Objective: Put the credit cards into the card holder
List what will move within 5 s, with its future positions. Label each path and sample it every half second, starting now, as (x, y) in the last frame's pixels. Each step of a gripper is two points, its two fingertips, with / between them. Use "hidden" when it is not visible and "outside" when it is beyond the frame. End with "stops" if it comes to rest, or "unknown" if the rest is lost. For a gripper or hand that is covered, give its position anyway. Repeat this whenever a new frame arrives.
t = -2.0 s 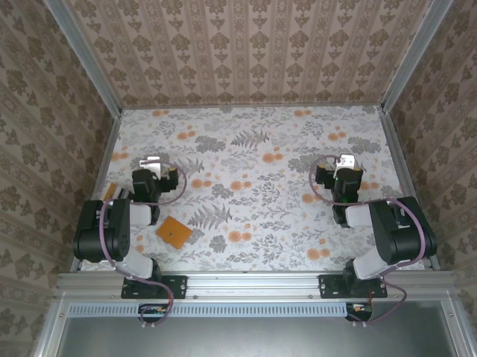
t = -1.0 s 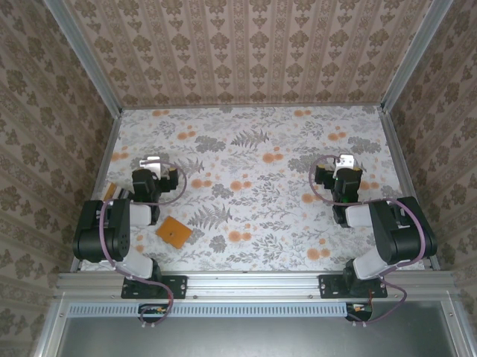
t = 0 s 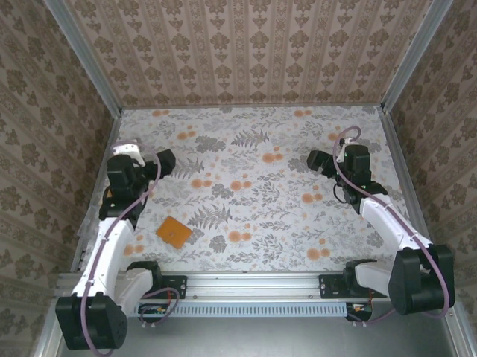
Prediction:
orange card holder: (174, 232) (174, 232) (182, 231) (213, 215) (220, 210) (222, 212) (228, 218) (242, 224) (261, 226) stops
robot's left gripper: (144, 158)/(168, 151) (172, 219)/(195, 208) (182, 227)/(204, 214) (220, 208)/(241, 199) (207, 189)/(227, 178) (208, 193)/(228, 183) (216, 209)/(236, 201) (227, 226)/(246, 219) (240, 230)/(258, 223) (228, 212)/(246, 203) (228, 214)/(244, 206)
robot's right gripper: (313, 155)/(335, 162) (285, 166)/(305, 171) (279, 174)/(299, 179) (284, 176)/(306, 182) (275, 188)/(292, 191) (252, 202)/(269, 203) (251, 204)/(266, 205) (262, 218)/(274, 219) (274, 224)/(281, 226) (272, 227)/(281, 231) (260, 215)/(269, 218)

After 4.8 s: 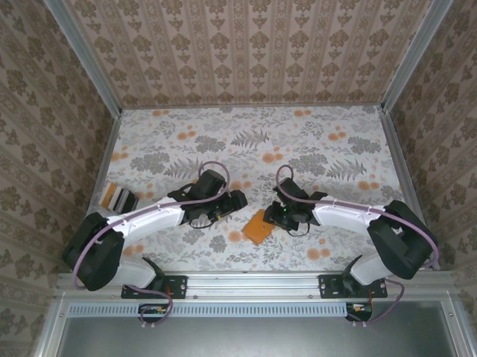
robot's left gripper: (227, 212)/(244, 204) (231, 217)/(246, 210) (237, 224)/(250, 218) (245, 227)/(255, 223) (248, 226)/(252, 225) (251, 221)/(251, 221) (251, 220)/(251, 220) (248, 221)/(248, 221) (248, 221)/(248, 221) (247, 222)/(247, 222) (237, 224)/(243, 222)
robot's right gripper: (266, 220)/(275, 223) (261, 213)/(269, 215) (267, 226)/(270, 227) (268, 228)/(271, 229) (268, 228)/(271, 229) (268, 225)/(273, 226) (258, 224)/(269, 225) (268, 220)/(269, 220) (279, 222)/(283, 222) (281, 225)/(287, 225) (282, 225)/(294, 224)

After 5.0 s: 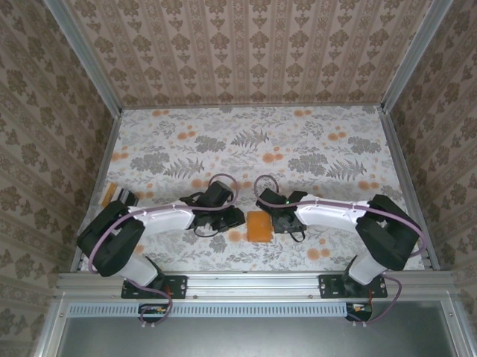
clear plastic box of cards: (109, 213) (109, 213) (109, 213) (109, 213) (109, 213) (109, 213) (123, 196) (137, 180) (146, 170) stops
yellow credit card: (109, 195) (109, 195) hidden (109, 195) (109, 195) (109, 195) (124, 179) (139, 163) (148, 153) stops
robot's left gripper: (236, 224)/(243, 222) (210, 198)/(227, 192) (115, 203)/(137, 182) (80, 239)/(93, 210) (77, 245)/(85, 215) (83, 237)/(89, 209) (97, 217)/(108, 193) (115, 193)/(130, 176) (120, 191)/(132, 177) (113, 185)/(123, 172) (118, 186)/(123, 178)
robot's right gripper: (282, 225)/(294, 224) (281, 203)/(297, 204) (264, 194)/(282, 194) (258, 189)/(276, 189) (258, 190)/(276, 190) (256, 189)/(275, 189) (256, 191)/(275, 191) (256, 192)/(275, 191) (256, 192)/(275, 192) (251, 188)/(270, 188) (251, 189)/(270, 189)

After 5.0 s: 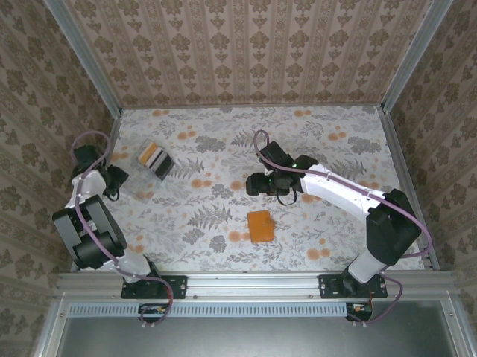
clear plastic box of cards: (146, 170) (150, 173) (160, 174) (190, 172) (217, 167) (231, 167) (235, 169) (238, 167) (244, 165) (255, 163) (265, 163)
yellow credit card: (148, 153) (154, 155) (167, 157) (200, 157) (231, 157) (247, 159) (250, 160) (254, 161) (259, 164) (268, 167) (275, 169)
robot's left gripper: (118, 186)/(123, 178) (119, 184)/(122, 180) (129, 179)/(132, 176) (160, 166)/(164, 164) (191, 154)/(196, 153) (209, 152)/(216, 152) (209, 150)/(220, 151) (204, 146)/(218, 147) (200, 150)/(213, 150) (204, 154)/(217, 154) (214, 162)/(229, 161)
robot's right gripper: (251, 189)/(270, 189) (251, 190)/(270, 190) (251, 190)/(270, 190) (258, 184)/(276, 184) (266, 179)/(284, 179) (265, 154)/(280, 152) (257, 147)/(266, 144) (255, 153)/(262, 150) (261, 155)/(264, 153) (279, 169)/(283, 168) (288, 174)/(294, 173)

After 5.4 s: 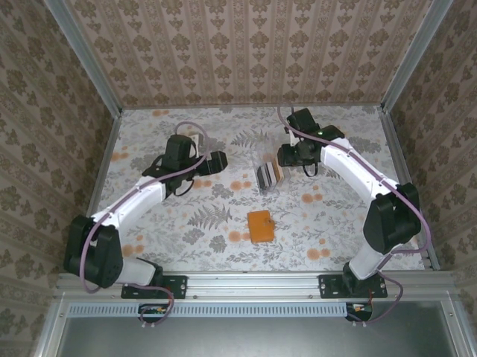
robot's left gripper: (202, 163)/(223, 159) (190, 165)/(212, 159) (194, 166)/(215, 161) (195, 167)/(216, 161) (195, 167)/(216, 161) (196, 166)/(217, 161) (194, 165)/(215, 159) (214, 169)/(234, 164) (222, 169)/(242, 164) (225, 167)/(244, 162) (226, 167)/(245, 162)
robot's right gripper: (283, 161)/(295, 160) (286, 162)/(296, 161) (288, 169)/(297, 168) (287, 172)/(292, 171) (288, 169)/(290, 168) (287, 166)/(291, 164) (281, 161)/(295, 157) (275, 164)/(292, 158) (278, 166)/(294, 159) (280, 164)/(293, 158) (281, 163)/(290, 159)

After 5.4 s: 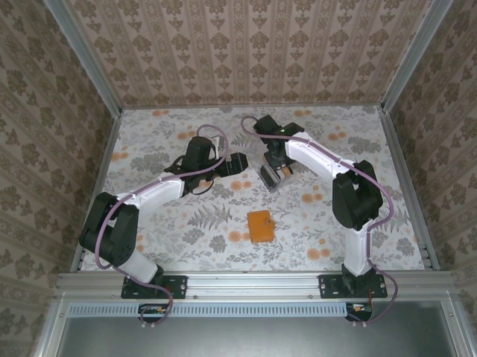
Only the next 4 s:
yellow credit card: (281, 168) (281, 167) (282, 166) (277, 160) (270, 159) (263, 157) (262, 157) (262, 158) (263, 181)
robot's left gripper: (226, 167)/(245, 162) (227, 167)/(246, 163) (228, 168)/(247, 163) (236, 166)/(250, 160) (249, 159)/(259, 153) (254, 155)/(259, 152) (255, 155)/(259, 153) (256, 155)/(259, 153) (239, 164)/(249, 160)
robot's right gripper: (282, 162)/(288, 159) (282, 160)/(286, 158) (281, 158)/(283, 157) (285, 158)/(285, 158) (271, 158)/(271, 158) (267, 156)/(268, 157) (264, 156)/(265, 157) (264, 158)/(265, 159) (273, 174)/(273, 175)

